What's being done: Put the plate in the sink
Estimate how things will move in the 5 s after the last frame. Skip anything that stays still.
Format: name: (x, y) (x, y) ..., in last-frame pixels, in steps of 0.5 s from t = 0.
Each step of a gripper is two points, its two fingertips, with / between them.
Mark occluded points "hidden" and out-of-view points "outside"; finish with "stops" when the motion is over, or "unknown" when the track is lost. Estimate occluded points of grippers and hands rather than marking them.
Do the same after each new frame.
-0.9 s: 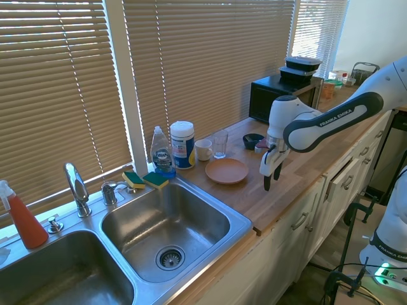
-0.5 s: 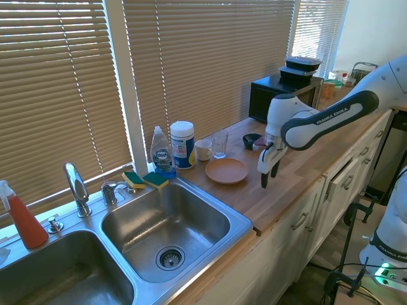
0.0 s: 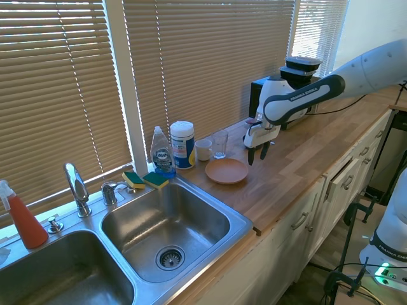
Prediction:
orange plate: (226, 171) (226, 171) (226, 171) (226, 171) (225, 172) (223, 173) (220, 170) (215, 168) (198, 186) (183, 208) (174, 222)
robot gripper: (251, 165)/(262, 159) (237, 162)/(249, 159) (234, 164)/(246, 160) (232, 167)/(243, 162) (232, 168)/(239, 163) (234, 167)/(237, 164) (233, 162)/(234, 160) (227, 157)/(229, 155) (211, 171)/(213, 169) (195, 189)/(197, 187) (186, 203)/(188, 200)

